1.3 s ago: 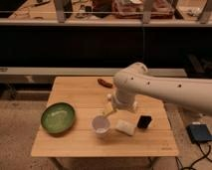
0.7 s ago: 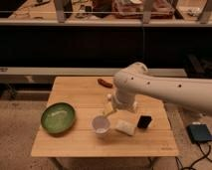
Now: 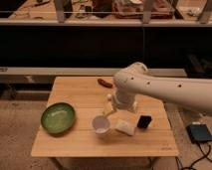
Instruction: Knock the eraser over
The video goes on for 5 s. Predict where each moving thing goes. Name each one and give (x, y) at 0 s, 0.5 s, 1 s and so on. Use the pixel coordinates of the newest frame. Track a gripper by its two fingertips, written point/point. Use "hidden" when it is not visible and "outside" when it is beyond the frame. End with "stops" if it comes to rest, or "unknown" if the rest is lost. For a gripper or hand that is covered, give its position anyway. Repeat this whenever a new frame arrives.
robot's right gripper: (127, 111)/(104, 117) (127, 111)/(104, 117) (127, 110)/(104, 117) (146, 102)/(122, 103) (171, 110)/(147, 105) (170, 110)/(146, 105) (180, 119)/(160, 109) (169, 130)/(161, 125) (154, 134)/(153, 133) (149, 135)/(148, 134) (146, 136)/(146, 135)

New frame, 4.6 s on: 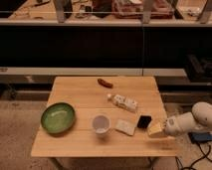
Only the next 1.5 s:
black eraser: (144, 122) (144, 120) (144, 118) (144, 116)
robot's right gripper: (148, 135)/(148, 135) (146, 135)/(145, 135) (143, 134)/(142, 133) (137, 120)/(136, 119)

